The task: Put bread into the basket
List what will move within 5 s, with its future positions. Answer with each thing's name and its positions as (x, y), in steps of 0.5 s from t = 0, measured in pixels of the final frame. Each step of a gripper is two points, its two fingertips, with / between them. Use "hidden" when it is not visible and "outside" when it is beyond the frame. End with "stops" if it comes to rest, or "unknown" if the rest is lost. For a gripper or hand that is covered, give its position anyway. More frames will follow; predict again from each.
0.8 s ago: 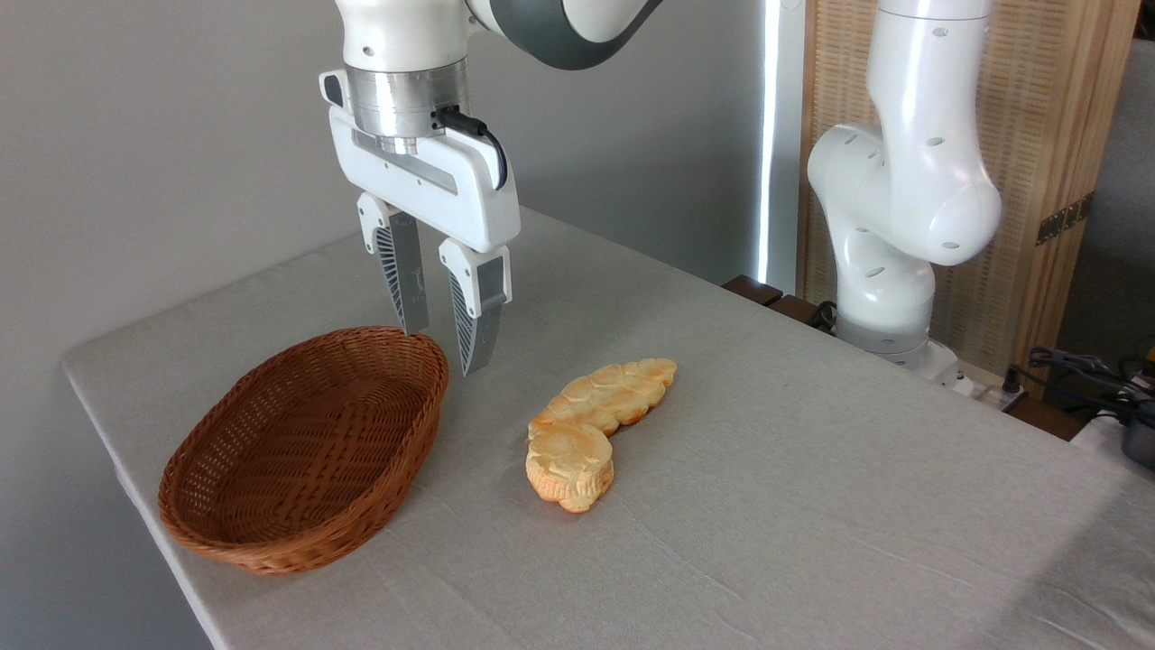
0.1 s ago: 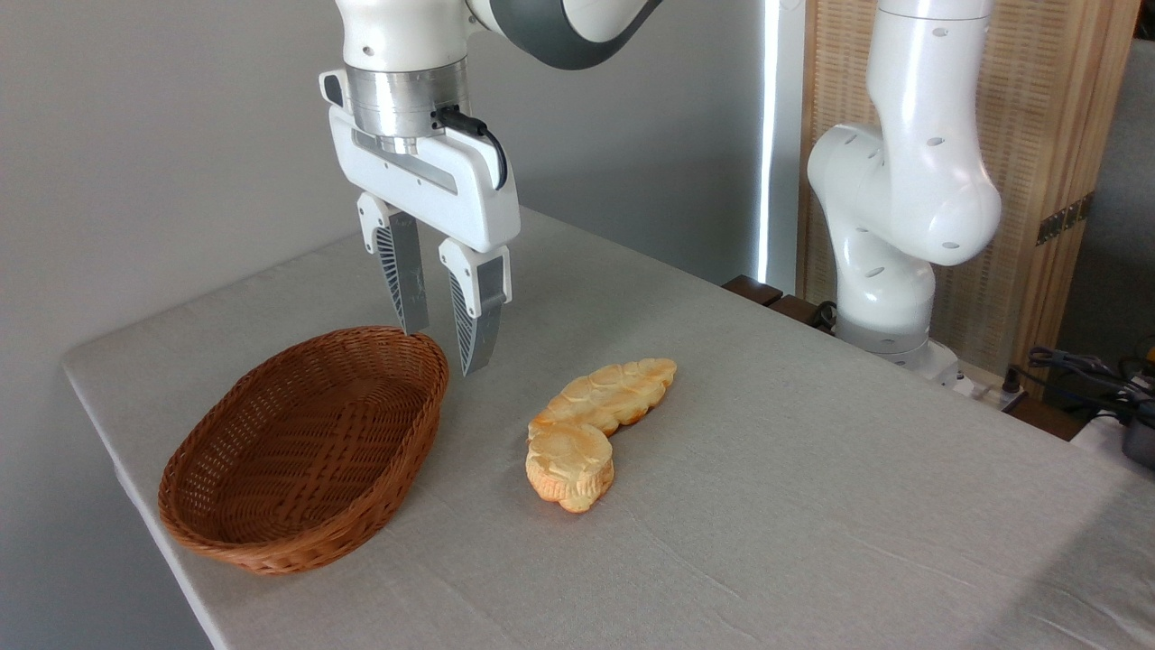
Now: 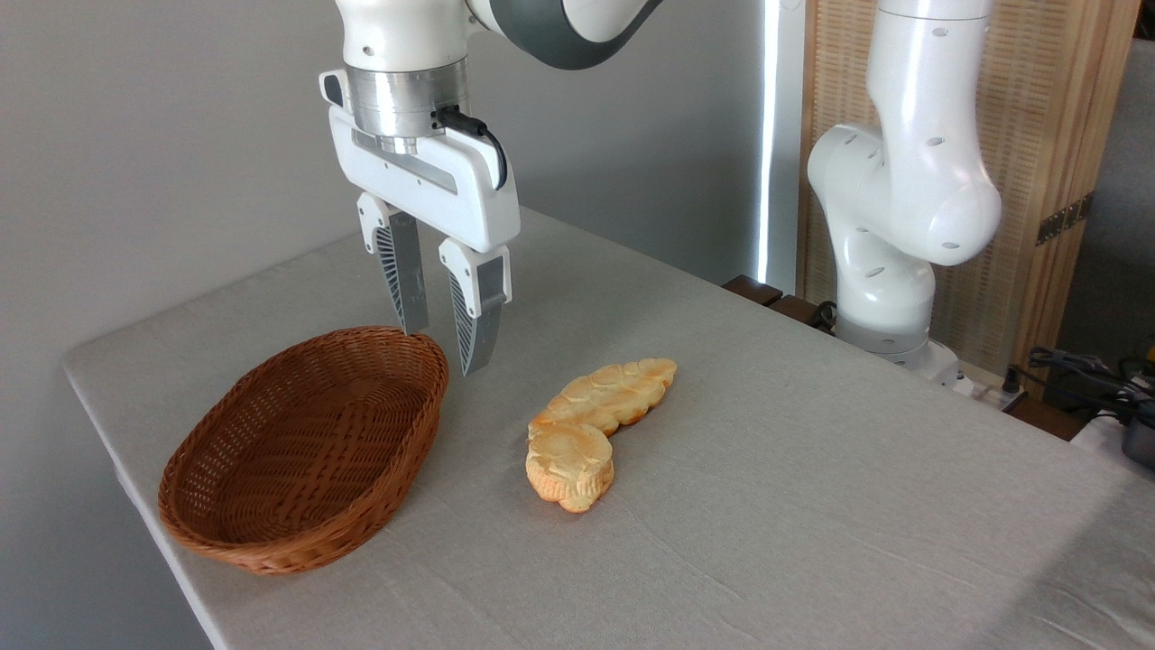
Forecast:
round bread roll: (570, 466) (570, 466) (570, 466) (570, 466) (570, 466) (569, 464) (570, 466) (459, 394) (357, 369) (309, 390) (299, 406)
robot gripper: (410, 336)/(467, 376) (453, 360)/(513, 401) (495, 390)/(557, 432) (527, 436)/(587, 479) (526, 450)/(584, 494) (525, 455)/(580, 501) (536, 462)/(568, 491) (428, 382)/(459, 412) (326, 357)/(357, 386) (274, 371)/(315, 403) (254, 363)/(310, 401)

